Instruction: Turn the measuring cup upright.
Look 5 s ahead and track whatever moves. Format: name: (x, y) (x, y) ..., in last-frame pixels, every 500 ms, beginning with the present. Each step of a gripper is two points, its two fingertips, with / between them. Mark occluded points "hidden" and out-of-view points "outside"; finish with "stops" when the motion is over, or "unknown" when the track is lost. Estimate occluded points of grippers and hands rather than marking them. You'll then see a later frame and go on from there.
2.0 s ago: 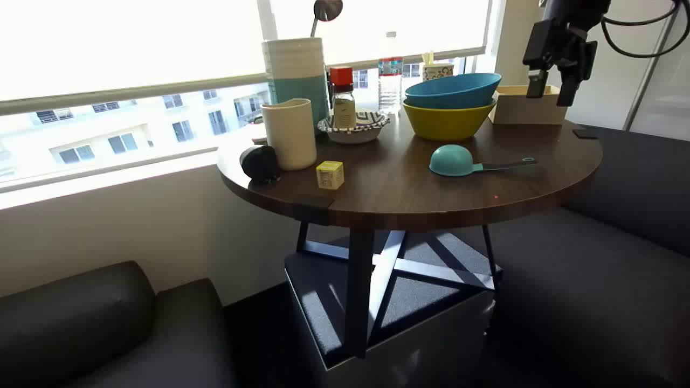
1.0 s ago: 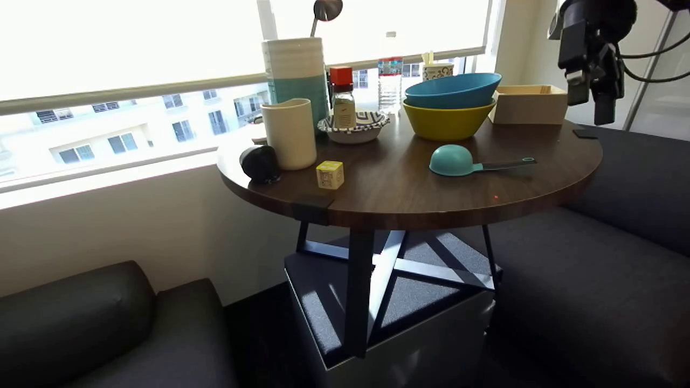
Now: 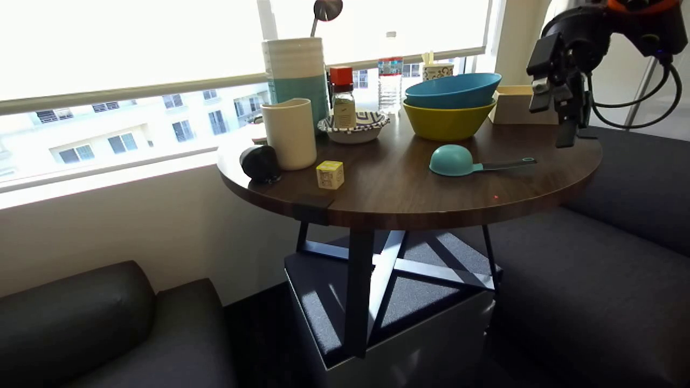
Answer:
teal measuring cup: (475, 162) (475, 162) (475, 162) (474, 162) (471, 162) (469, 162) (469, 162) (467, 162) (464, 162) (456, 161) (448, 159)
gripper: (565, 149)/(541, 117) (554, 164)/(527, 133) (551, 167)/(523, 134) (548, 171)/(525, 145) (546, 174)/(529, 155) (541, 172)/(531, 162) (546, 174)/(521, 144) (543, 173)/(512, 135) (527, 170)/(496, 131) (514, 171)/(498, 152) (506, 166)/(502, 162)

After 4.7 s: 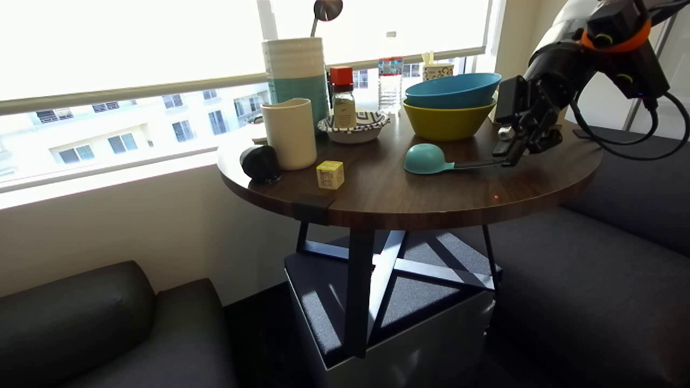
teal measuring cup: (451, 161) (446, 158) (447, 151) (459, 157) (467, 166) stops
gripper: (509, 169)/(502, 160) (504, 164)/(500, 160) (501, 145)/(499, 140) (516, 121)/(515, 117) (502, 119)/(500, 114) (501, 136)/(485, 121) (545, 161)/(513, 145) (570, 183)/(531, 168) (550, 188)/(509, 169) (526, 191)/(498, 180) (515, 193)/(499, 187)

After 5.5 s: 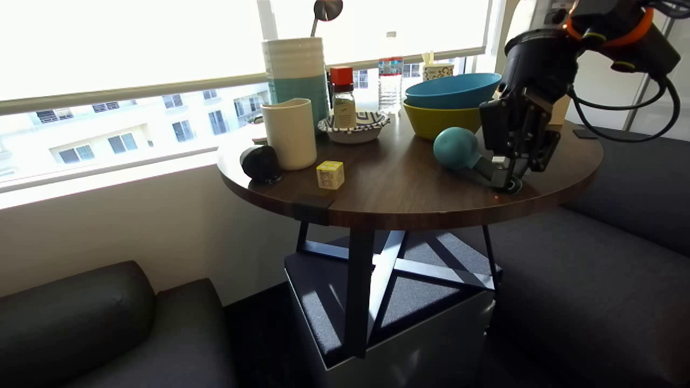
teal measuring cup: (474, 158) (473, 152) (481, 127) (488, 121) (496, 128) (503, 135) (505, 139) (503, 140) stops
gripper: (507, 194)/(501, 192) (504, 188)/(499, 186) (514, 158)/(510, 159) (523, 146)/(520, 150) (533, 147)/(530, 152) (541, 152)/(538, 157) (540, 147)/(537, 153) (537, 145)/(535, 153) (538, 143)/(536, 148) (544, 127)/(534, 155) (545, 107)/(526, 147)

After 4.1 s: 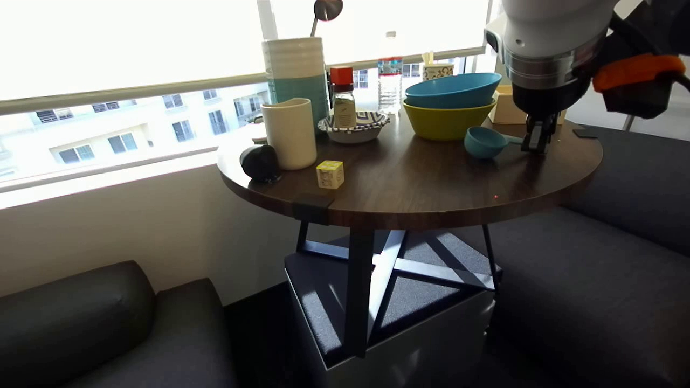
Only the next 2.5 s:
gripper: (539, 140)/(536, 151) (546, 120)/(532, 154) (545, 104)/(525, 142) (556, 93)/(533, 119) (554, 91)/(529, 95) (551, 62)/(528, 55)

